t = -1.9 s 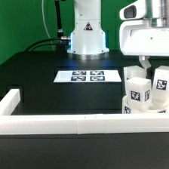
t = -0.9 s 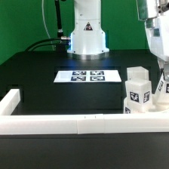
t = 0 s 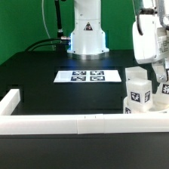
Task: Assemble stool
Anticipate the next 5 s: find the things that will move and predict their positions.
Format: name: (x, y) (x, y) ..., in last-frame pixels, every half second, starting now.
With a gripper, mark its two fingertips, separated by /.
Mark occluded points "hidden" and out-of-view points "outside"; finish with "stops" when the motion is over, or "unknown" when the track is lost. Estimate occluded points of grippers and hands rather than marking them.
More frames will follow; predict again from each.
white stool leg: (164, 90) (164, 91) (164, 91) (164, 91) (164, 91) (164, 91) (165, 91) (162, 92) (161, 91) stops
white stool leg: (139, 96) (140, 96) (140, 96) (140, 96) (140, 96) (140, 96) (140, 96) (135, 96) stops
white stool leg: (137, 85) (137, 85) (137, 85) (137, 85) (137, 85) (137, 85) (138, 85) (138, 85) (140, 85) (141, 85) (142, 85)
gripper: outside/(165, 80) (166, 66)/outside (162, 66)/outside (159, 72)/outside (155, 75)/outside (159, 81)/outside (161, 79)/outside (155, 78)/outside (160, 78)/outside (164, 76)/outside outside/(167, 83)

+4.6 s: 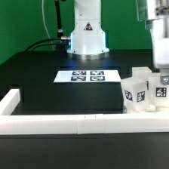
white stool leg: (135, 95) (135, 95) (135, 95) (135, 95) (135, 95) (135, 95) (135, 95) (135, 95) (135, 95) (130, 93) (130, 92)
white stool leg: (142, 85) (142, 85) (142, 85) (142, 85) (142, 85) (142, 85) (142, 85) (142, 85) (142, 85) (147, 86) (152, 87)
gripper: (166, 78)/(167, 82) outside/(167, 83) (161, 73)/outside (155, 75)/outside (153, 66)/outside (140, 73)/outside (151, 74)/outside (153, 79)/(161, 71) (161, 89)/(164, 81) (159, 86)/(166, 83) (156, 86)/outside

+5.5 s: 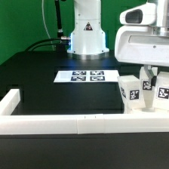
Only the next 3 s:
white stool leg: (163, 93) (165, 95) (166, 96) (165, 96) (164, 96) stops
white stool leg: (132, 94) (132, 94) (131, 93) (132, 94) (134, 91) (133, 92) (132, 94)
gripper: (157, 85)/outside (159, 84)/outside (164, 86)/(167, 91) (167, 85)/(165, 91) outside/(166, 89) outside/(165, 89) outside/(167, 72)

